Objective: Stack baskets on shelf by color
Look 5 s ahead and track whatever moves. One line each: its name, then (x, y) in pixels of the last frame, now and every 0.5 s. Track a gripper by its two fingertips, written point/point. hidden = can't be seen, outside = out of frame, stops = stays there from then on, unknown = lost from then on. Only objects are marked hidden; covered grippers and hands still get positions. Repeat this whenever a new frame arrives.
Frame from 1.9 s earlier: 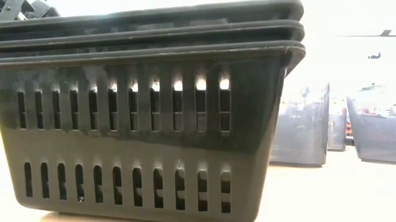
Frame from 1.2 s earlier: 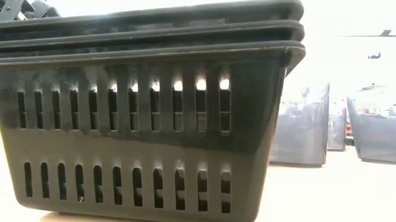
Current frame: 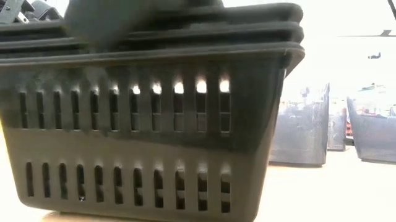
stack of black slotted baskets: (148, 115) (148, 119) (134, 109) (110, 69) (118, 34) (147, 34) (159, 52) (178, 65) (195, 78) (201, 93) (204, 100)
robot's right gripper: (102, 44)/(125, 85) (132, 124)/(142, 128) (136, 127)/(139, 128) (117, 22)/(118, 29) outside (160, 11)/(159, 12) (164, 43)/(164, 43) (178, 69)/(177, 69) (202, 71)/(202, 71) (198, 89)/(198, 89) (201, 96)/(201, 96)

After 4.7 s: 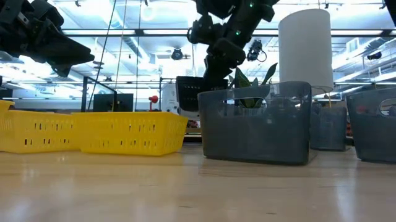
stack of black slotted baskets: (202, 97) (205, 103) (209, 108) (212, 114) stops
robot's right gripper: (199, 93)/(199, 93) (203, 98)/(203, 98) (204, 106)/(204, 105) (209, 113)/(209, 112) (208, 113)/(209, 112) (207, 106)/(207, 104) (191, 87)/(192, 85) (179, 72)/(181, 72) (162, 32)/(163, 35) outside outside

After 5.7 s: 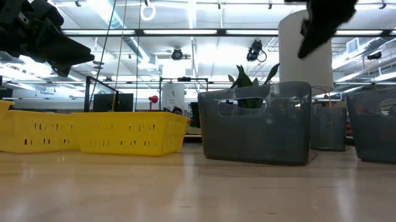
translucent gray bin: (259, 125) (259, 125) (259, 125) (259, 125) (259, 125) (260, 125) (262, 122) (264, 109) (270, 83) (283, 62) (284, 54)
robot's right gripper: (300, 56)/(298, 60) (292, 88)/(290, 94) (259, 79)/(258, 86) (242, 74)/(244, 89) (239, 106)/(244, 114) (239, 113)/(241, 116) (248, 110)/(248, 110) (261, 104)/(261, 105) (262, 37)/(262, 37) (278, 41)/(278, 41) (282, 41)/(282, 41)

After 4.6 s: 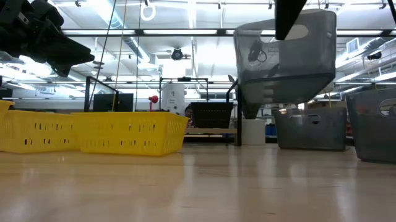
translucent gray bin: (285, 58) (284, 52) (314, 65) (320, 81) (312, 95) (311, 103) (306, 113) (311, 114) stops
translucent gray bin: (382, 125) (382, 125) (382, 125) (382, 125) (382, 125) (382, 125) (384, 125) (391, 125) stops
robot's right gripper: (282, 41)/(282, 41) (281, 42)/(281, 42) (311, 56)/(311, 56) (311, 80)/(311, 80) (302, 85)/(302, 85) (304, 92)/(304, 92) (293, 96)/(293, 97) (299, 59)/(300, 67) outside/(381, 32) outside outside

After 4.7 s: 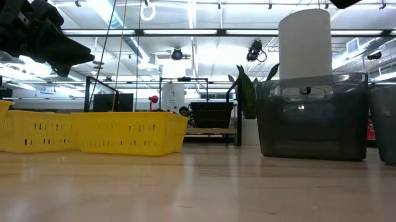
translucent gray bin: (392, 125) (392, 125) (393, 122) (395, 108) hidden (395, 105) (389, 112) (383, 119) (381, 122) stops
robot's right gripper: outside outside outside outside outside outside outside outside outside/(366, 37) outside/(362, 51) outside/(358, 93)

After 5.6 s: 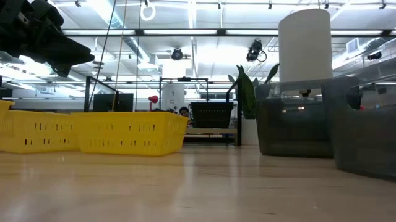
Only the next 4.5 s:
translucent gray bin: (374, 121) (374, 121) (375, 121) (379, 118) (383, 101) (356, 53) (312, 27) hidden (271, 6) (296, 47)
robot's right gripper: outside outside outside/(352, 85) outside/(364, 103) (370, 105)/(367, 104) (304, 20)/(303, 20) outside outside outside (301, 26)/(301, 26)

